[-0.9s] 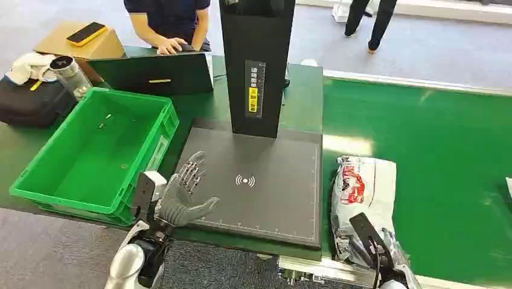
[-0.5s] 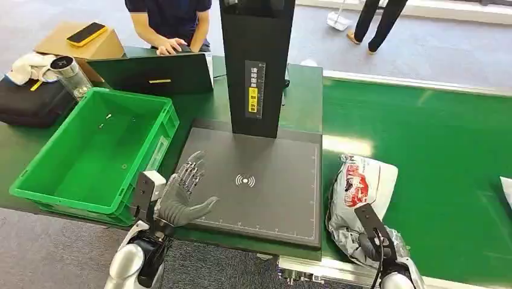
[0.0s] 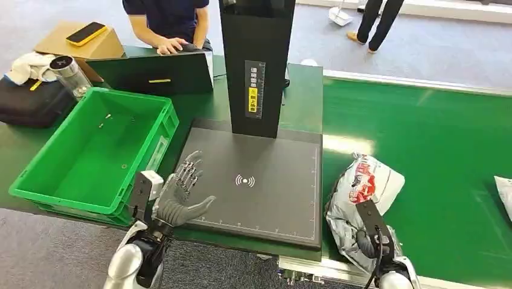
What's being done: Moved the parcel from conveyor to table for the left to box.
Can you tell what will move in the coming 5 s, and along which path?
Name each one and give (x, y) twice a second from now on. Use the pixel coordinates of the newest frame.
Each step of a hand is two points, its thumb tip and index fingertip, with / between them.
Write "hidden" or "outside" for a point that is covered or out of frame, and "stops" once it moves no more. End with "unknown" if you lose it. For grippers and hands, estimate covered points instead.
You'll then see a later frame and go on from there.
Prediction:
white plastic parcel with red print: (362, 208) (415, 164) (328, 173) (278, 179) (262, 177) (262, 176) (264, 176) (266, 176) (268, 177) (268, 177) (261, 177)
flat white mailer with red print: (505, 196) (502, 201) (500, 205) (497, 209) (494, 213) (491, 216) (489, 218) (486, 220) (484, 222) (480, 225) (475, 226)
left robot hand: (215, 197)/(200, 152) (214, 196)/(198, 150) (217, 192)/(203, 144) (221, 190)/(207, 143) (225, 193)/(210, 147) (224, 194)/(211, 147) (224, 195)/(213, 146) (237, 203)/(228, 151) (250, 212)/(243, 156) (282, 208)/(287, 153) (282, 204)/(288, 166)
right robot hand: (359, 232)/(372, 219) (402, 200)/(418, 194) (336, 201)/(351, 187) (296, 203)/(302, 185) (282, 196)/(280, 177) (280, 193)/(279, 173) (278, 192)/(279, 149) (315, 191)/(327, 150) (352, 191)/(375, 150) (346, 190)/(385, 151) (341, 189)/(386, 152)

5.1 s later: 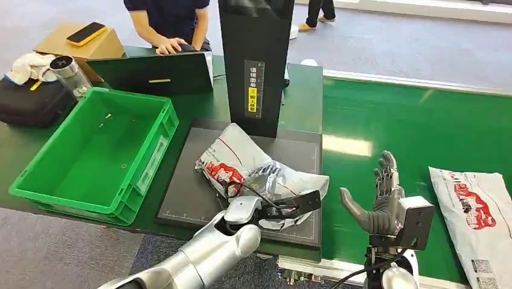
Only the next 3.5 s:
white plastic parcel with red print: (259, 177) (244, 173) (207, 164) (139, 149) (71, 133) (61, 151) (64, 155) (64, 155)
flat white mailer with red print: (474, 226) (470, 226) (466, 227) (461, 227) (455, 227) (450, 228) (445, 227) (439, 225)
left robot hand: (280, 204)/(286, 169) (263, 194)/(264, 162) (228, 178)/(222, 149) (169, 155)/(150, 129) (109, 132)/(77, 109) (94, 137)/(62, 117) (112, 144)/(83, 112) (201, 162)/(195, 119)
right robot hand: (341, 188)/(386, 152) (343, 191)/(388, 156) (346, 195)/(392, 161) (353, 198)/(398, 165) (359, 201)/(405, 170) (358, 200)/(405, 168) (357, 198)/(403, 167) (354, 199)/(399, 168)

